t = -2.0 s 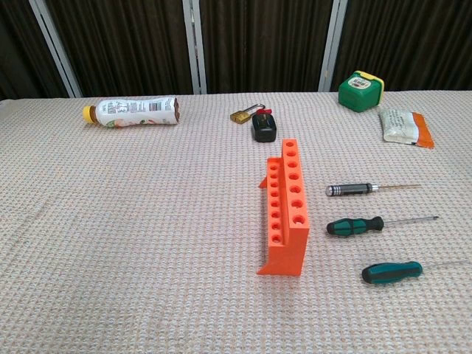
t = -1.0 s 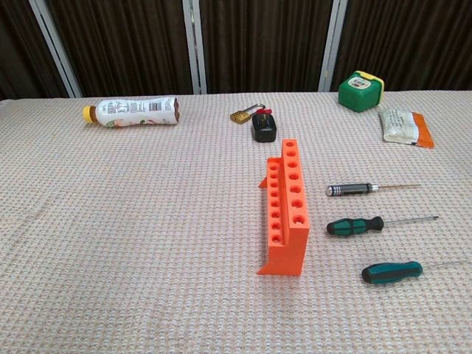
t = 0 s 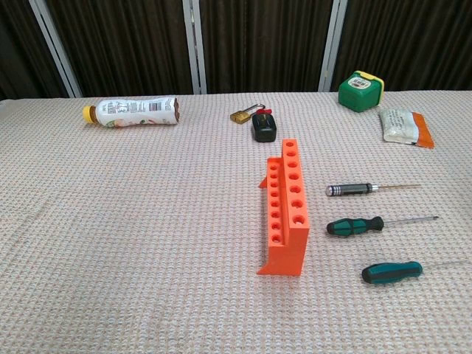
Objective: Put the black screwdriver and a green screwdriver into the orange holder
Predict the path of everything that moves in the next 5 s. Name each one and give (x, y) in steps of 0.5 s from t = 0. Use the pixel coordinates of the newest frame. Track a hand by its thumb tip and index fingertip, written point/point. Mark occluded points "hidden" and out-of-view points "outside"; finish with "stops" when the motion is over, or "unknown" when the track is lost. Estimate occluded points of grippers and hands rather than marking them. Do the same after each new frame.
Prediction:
black screwdriver: (363, 189) (363, 189) (363, 189) (363, 189) (364, 189) (365, 189) (365, 189) (362, 184) (355, 169) (355, 137) (358, 100)
robot hand with orange fingertips: outside (414, 144)/(393, 125) (385, 158)/(369, 149) (367, 178)/(353, 173) (355, 187)/(340, 180) (350, 196)/(334, 185) (348, 199)/(335, 185) (346, 193)/(336, 180) (343, 177)/(334, 164) (351, 131)/(345, 120) (360, 85)/(355, 75)

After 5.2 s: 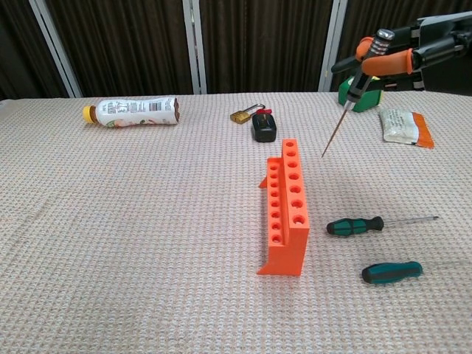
black screwdriver: (359, 84) (338, 89) (324, 102) (320, 116) (310, 139) (299, 157) (295, 163) stops
robot hand with orange fingertips: (364, 67)/(359, 58) (344, 70)/(336, 60) (328, 82)/(321, 73) (324, 95)/(318, 86) (314, 118)/(308, 108) (301, 138)/(295, 127) (292, 146)/(287, 136) (291, 146)/(288, 140) (293, 146)/(289, 143) (288, 146)/(279, 142) (286, 133)/(274, 129)

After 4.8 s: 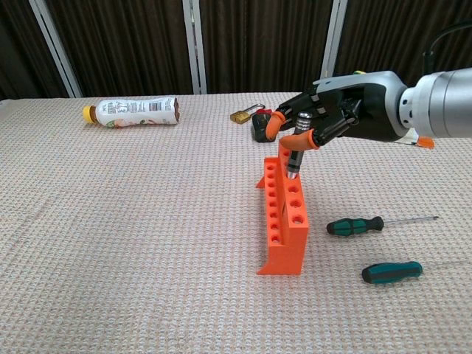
robot hand with orange fingertips: (282, 142)/(270, 137) (293, 121)/(280, 116) (296, 113)/(283, 108) (292, 110)/(280, 106) (284, 108)/(271, 103) (270, 95)/(258, 90) (307, 85)/(289, 72) (388, 103)/(363, 78) (433, 163)/(408, 135) (418, 204)/(394, 177) (374, 223)/(354, 198)

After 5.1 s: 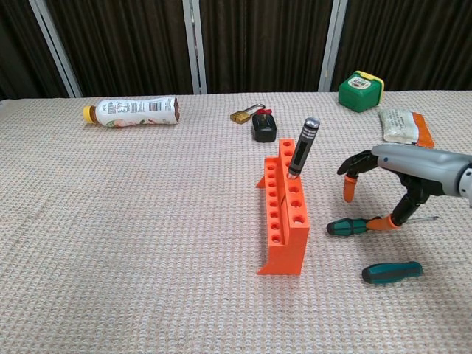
green screwdriver with black collar: (368, 225) (368, 225) (368, 225) (370, 224) (382, 207) (375, 143) (364, 80) (347, 50) (318, 56) (295, 70) (296, 68)
robot hand with orange fingertips: (367, 225)/(348, 201) (353, 242)/(335, 218) (343, 233)/(330, 213) (346, 235)/(336, 217) (361, 214)/(351, 197) (375, 134)/(368, 118) (377, 54)/(374, 38) (355, 15)/(353, 0) (325, 20)/(321, 7) (299, 37)/(294, 24) (299, 34)/(294, 21)

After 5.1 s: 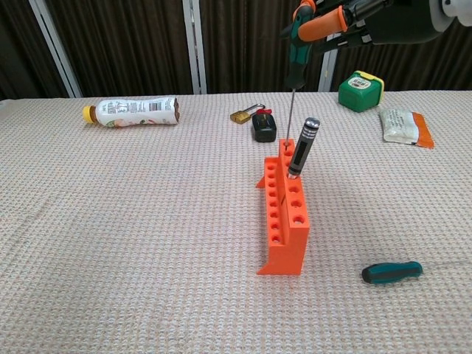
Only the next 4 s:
green screwdriver with black collar: (297, 66) (303, 74) (301, 93) (296, 113) (286, 129) (272, 142) stops
robot hand with orange fingertips: (300, 32)/(296, 20) (307, 44)/(302, 31) (305, 64)/(299, 51) (299, 86)/(294, 72) (295, 96)/(288, 82) (298, 85)/(289, 70) (343, 22)/(334, 10) (443, 28)/(444, 0) outside

